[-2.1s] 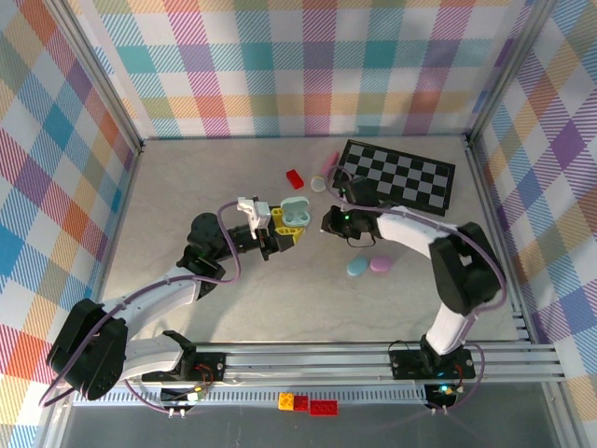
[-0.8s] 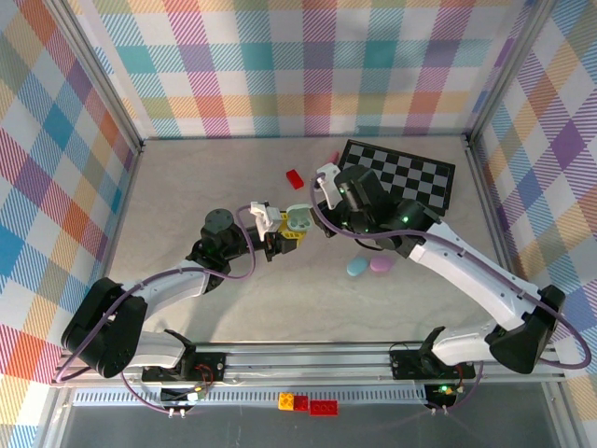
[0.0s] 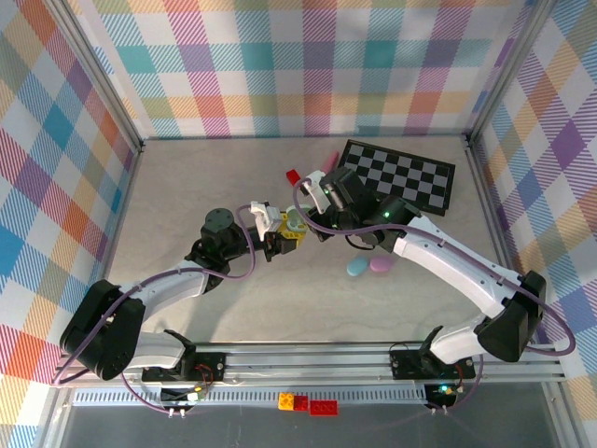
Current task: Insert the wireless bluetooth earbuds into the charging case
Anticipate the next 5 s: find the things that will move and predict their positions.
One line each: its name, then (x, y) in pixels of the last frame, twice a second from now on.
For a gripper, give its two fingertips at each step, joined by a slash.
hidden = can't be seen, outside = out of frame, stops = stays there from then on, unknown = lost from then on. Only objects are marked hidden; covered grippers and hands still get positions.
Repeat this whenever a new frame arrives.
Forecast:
mint green charging case: (298, 218) (298, 218) (298, 218) (298, 218) (298, 217) (298, 216) (297, 214) (289, 205) (275, 195) (268, 193) (267, 194)
small pale earbud: (305, 220) (304, 221) (303, 222) (303, 222) (303, 221) (303, 220) (302, 217) (295, 208) (281, 198) (276, 196) (274, 197)
robot's left gripper: (299, 221)/(303, 232) (299, 221)/(304, 232) (299, 224)/(303, 234) (299, 223)/(303, 233) (299, 222)/(303, 232) (299, 220)/(304, 230) (299, 220)/(304, 230) (291, 208)/(296, 218) (276, 198)/(282, 207) (272, 198)/(278, 207) (271, 199)/(277, 208)
robot's right gripper: (309, 217)/(313, 214) (308, 221)/(312, 218) (304, 224)/(309, 219) (303, 224)/(309, 219) (306, 223)/(310, 219) (304, 222)/(310, 216) (302, 222)/(311, 214) (319, 209)/(335, 199) (323, 217)/(338, 220) (298, 219)/(310, 223) (289, 224)/(302, 228)

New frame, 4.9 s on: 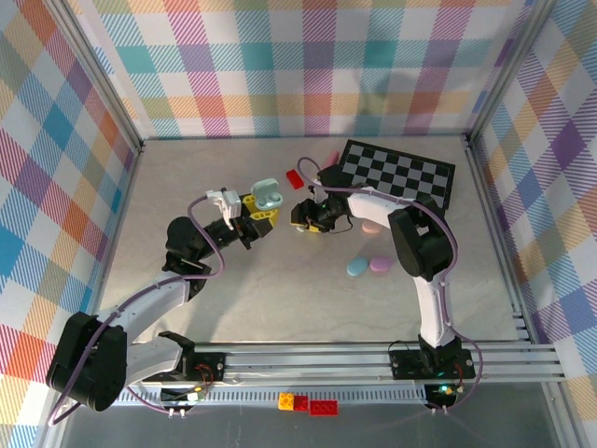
mint green charging case: (267, 194) (267, 194) (266, 194) (265, 193) (263, 193) (253, 192) (244, 188) (221, 175) (182, 161) (178, 160) (187, 160)
small pale earbud: (274, 197) (274, 197) (274, 197) (273, 196) (270, 196) (261, 194) (253, 190) (229, 176) (190, 163) (187, 161) (196, 161)
small pale earbud: (301, 228) hidden hidden hidden hidden (287, 237) (287, 237) (287, 237) hidden hidden hidden
robot's left gripper: (271, 199)/(277, 208) (271, 199)/(277, 209) (271, 200)/(277, 209) (269, 199)/(275, 208) (267, 197)/(273, 206) (259, 197)/(265, 206) (251, 193)/(258, 202) (226, 180)/(235, 185) (189, 167)/(198, 168) (184, 165)/(193, 166) (185, 164)/(193, 166)
robot's right gripper: (292, 223)/(305, 228) (282, 231)/(295, 234) (283, 221)/(297, 223) (282, 234)/(296, 237) (277, 236)/(291, 236) (275, 230)/(289, 229) (278, 234)/(292, 233) (280, 229)/(296, 227) (269, 231)/(281, 223) (282, 240)/(290, 232) (284, 241)/(290, 234)

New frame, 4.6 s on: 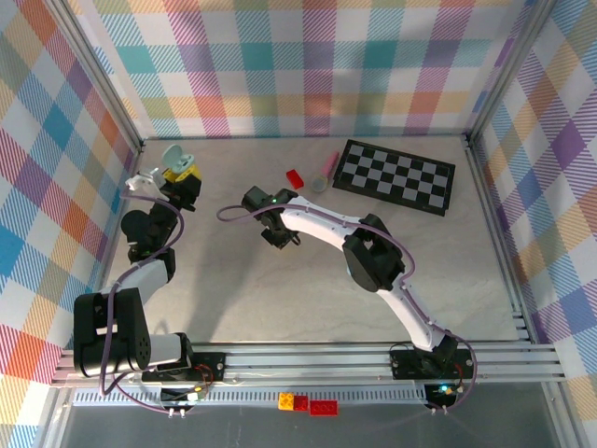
mint green charging case: (177, 160) (190, 161) (202, 162) (222, 166) (271, 181) (291, 194) stops
small pale earbud: (187, 161) (198, 162) (210, 163) (229, 167) (277, 183) hidden hidden hidden hidden hidden (302, 193)
robot's left gripper: (184, 164)/(193, 166) (185, 164)/(193, 166) (187, 165)/(195, 167) (227, 170)/(236, 175) (272, 185)/(280, 193) (296, 198)/(303, 208) (298, 195)/(305, 204) stops
robot's right gripper: (282, 240)/(289, 232) (284, 240)/(289, 234) (286, 238)/(288, 235) (305, 222)/(309, 221) (302, 203)/(306, 203) (291, 190)/(294, 189) (290, 191)/(294, 191) (289, 192)/(294, 192) (291, 190)/(298, 190) (288, 176)/(297, 175) (282, 171)/(291, 171)

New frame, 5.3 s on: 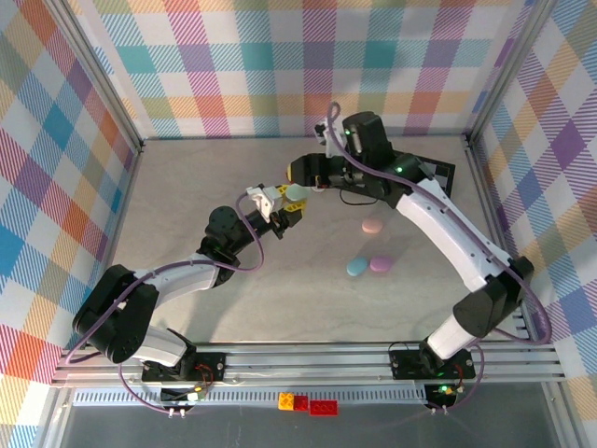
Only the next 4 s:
mint green charging case: (296, 193) (293, 185) (291, 183) (302, 191) (317, 224) (327, 246) (331, 245) stops
robot's left gripper: (297, 191)/(305, 200) (297, 183)/(305, 192) (297, 180)/(305, 189) (285, 186)/(306, 214) (269, 223)/(291, 250) (267, 235)/(288, 261) (213, 211)/(246, 221) (191, 221)/(224, 223) (191, 225)/(222, 223)
robot's right gripper: (290, 172)/(302, 172) (295, 180)/(306, 190) (294, 181)/(295, 184) (305, 187)/(308, 190) (319, 232)/(324, 235) (324, 239)/(339, 245) (371, 211)/(404, 214) (396, 220)/(428, 220) (392, 217)/(422, 216)

